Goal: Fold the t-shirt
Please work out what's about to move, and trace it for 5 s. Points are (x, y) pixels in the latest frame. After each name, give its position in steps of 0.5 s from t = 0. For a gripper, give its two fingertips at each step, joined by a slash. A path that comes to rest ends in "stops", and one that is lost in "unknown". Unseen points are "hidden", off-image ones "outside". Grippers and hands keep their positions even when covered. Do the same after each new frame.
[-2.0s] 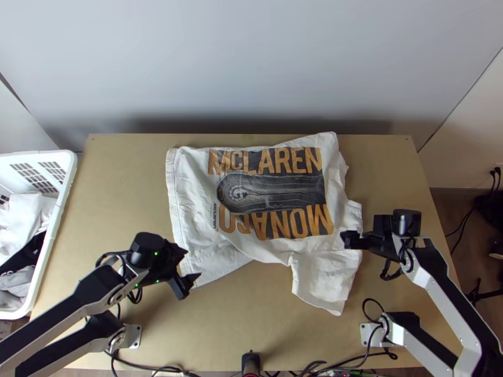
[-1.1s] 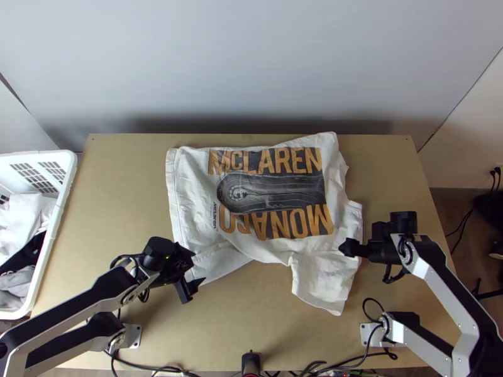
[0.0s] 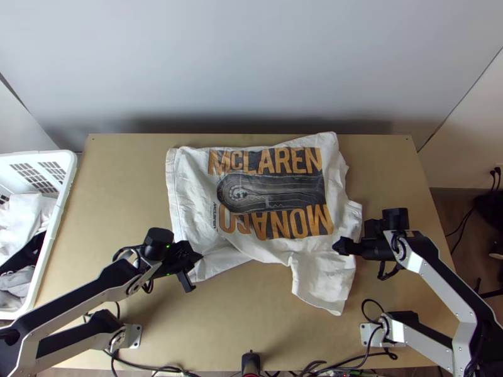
white printed t-shirt: (264, 213) (264, 209) (263, 201) (260, 188) (259, 176) (251, 152) (248, 127) (251, 164) (255, 201) (256, 220) (255, 229)
robot's left gripper: (202, 259)/(202, 259) (201, 257)/(201, 257) (181, 221)/(181, 221) (151, 187)/(151, 187) (138, 172)/(138, 172) (102, 117)/(102, 117) (46, 61)/(46, 61) (14, 69)/(14, 69) (8, 124)/(8, 124) (22, 188)/(22, 188) (21, 216)/(21, 216)
robot's right gripper: (329, 254)/(350, 257) (333, 245)/(336, 246) (349, 221)/(349, 221) (369, 193)/(369, 193) (379, 179)/(379, 179) (401, 128)/(401, 128) (477, 54)/(477, 54) outside outside outside outside

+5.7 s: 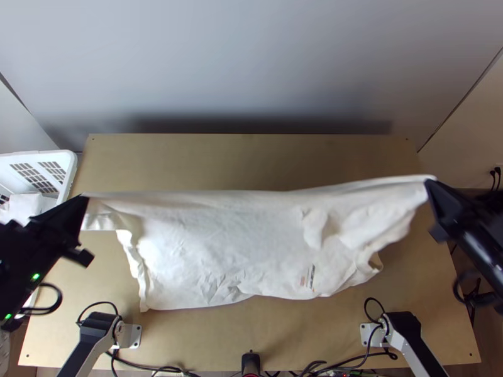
white printed t-shirt: (255, 240) (255, 201) (253, 159) (256, 233) (269, 246) (269, 238) (267, 234) (266, 231) (263, 225) stops
robot's left gripper: (91, 192)/(91, 192) (70, 155)/(70, 155) outside outside (107, 176)/(107, 176) (144, 175)/(144, 175) (163, 160)/(163, 160) (174, 146)/(174, 146) (179, 142)/(179, 142) (177, 142)/(177, 142) (174, 144)/(174, 144)
robot's right gripper: (423, 176)/(423, 176) (461, 120)/(462, 120) outside outside (434, 146)/(434, 146) (392, 145)/(392, 145) (368, 139)/(368, 139) (353, 136)/(353, 136) (347, 140)/(347, 140) (348, 141)/(348, 141) (352, 141)/(352, 141)

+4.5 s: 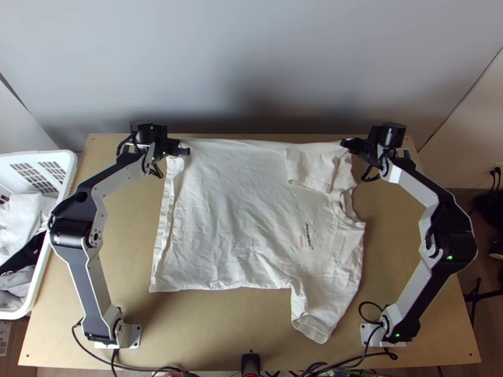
white printed t-shirt: (262, 221) (262, 221) (262, 228) (262, 235) (262, 239) (261, 241) stops
robot's left gripper: (177, 142)/(177, 142) (174, 144)/(174, 144) (173, 161)/(173, 161) (164, 176)/(164, 176) (163, 194)/(163, 194) (170, 208)/(170, 208) (170, 212)/(175, 214) (159, 209)/(177, 221) (153, 234)/(168, 254) (147, 264)/(157, 289) (148, 266)/(155, 292)
robot's right gripper: (348, 141)/(348, 141) (352, 141)/(352, 141) (354, 153)/(354, 153) (358, 170)/(358, 170) (363, 189)/(363, 189) (347, 203)/(347, 203) (331, 212)/(341, 214) (338, 208)/(364, 212) (329, 264)/(354, 251) (329, 310)/(343, 281) (329, 340)/(331, 305)

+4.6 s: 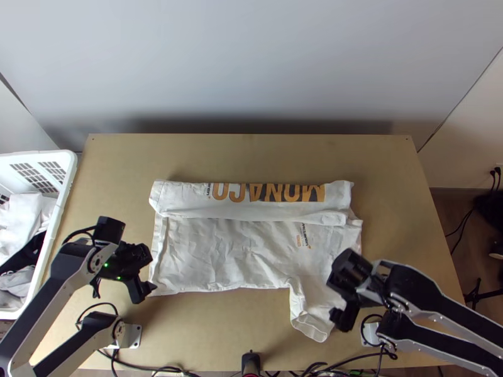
robot's left gripper: (147, 266)/(156, 291) (149, 264)/(156, 290) (150, 253)/(157, 278) (149, 247)/(157, 272) (147, 244)/(156, 269) (145, 242)/(154, 266) (145, 241)/(154, 266) (144, 243)/(154, 267) (146, 242)/(155, 266) stops
robot's right gripper: (328, 315)/(340, 285) (331, 347)/(330, 312) (318, 355)/(315, 320) (310, 330)/(310, 326) (299, 307)/(299, 307) (295, 272)/(295, 272) (309, 254)/(309, 254) (313, 252)/(313, 252) (308, 241)/(308, 241) (308, 222)/(310, 222) (312, 226)/(326, 214)

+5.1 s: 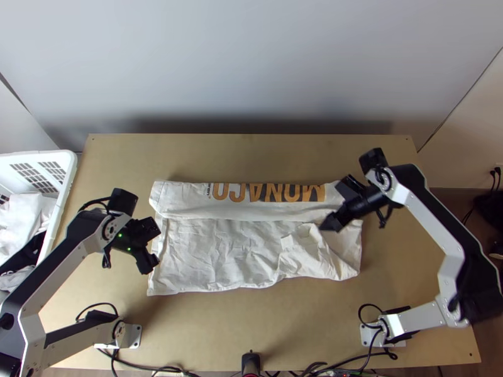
white printed t-shirt: (254, 234) (254, 234) (254, 234) (254, 234) (254, 234) (253, 234) (252, 231) (251, 225) stops
robot's left gripper: (147, 243)/(158, 266) (142, 240)/(160, 257) (129, 253)/(150, 264) (145, 269)/(163, 275) (150, 271)/(167, 277) (161, 273)/(161, 273) (158, 265)/(158, 265) (155, 243)/(155, 243) (155, 233)/(155, 233) (141, 244)/(157, 247) (132, 267)/(148, 273)
robot's right gripper: (317, 232)/(333, 219) (342, 247)/(363, 243) (343, 257)/(366, 264) (341, 263)/(363, 272) (332, 267)/(354, 276) (339, 264)/(342, 265) (345, 253)/(346, 253) (346, 241)/(346, 241) (347, 231)/(347, 231) (346, 231)/(347, 231) (342, 231)/(343, 231)

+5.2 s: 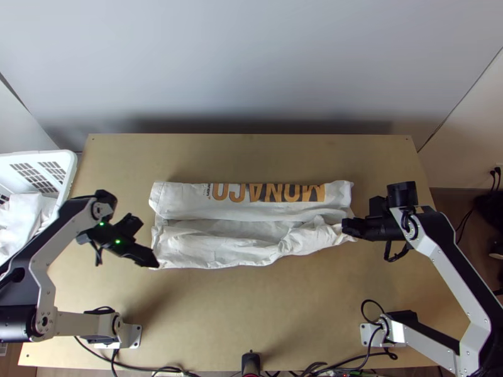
white printed t-shirt: (251, 221) (251, 222) (252, 217) (254, 214) (255, 211) (257, 208) (257, 207) (257, 207) (256, 207) stops
robot's left gripper: (143, 264)/(159, 270) (161, 269)/(161, 269) (159, 240)/(159, 240) (160, 206)/(160, 206) (156, 207)/(156, 207) (169, 215)/(169, 215) (169, 212)/(169, 212) (165, 209)/(165, 209) (156, 217)/(170, 209) (148, 205)/(162, 198) (138, 199)/(154, 195)
robot's right gripper: (341, 231)/(342, 231) (342, 231)/(343, 231) (343, 221)/(344, 221) (350, 215)/(351, 216) (354, 211)/(355, 212) (347, 204)/(348, 204) (346, 205)/(347, 206) (345, 209)/(346, 209) (340, 198)/(355, 202) (331, 180)/(358, 182) (269, 217)/(292, 215)

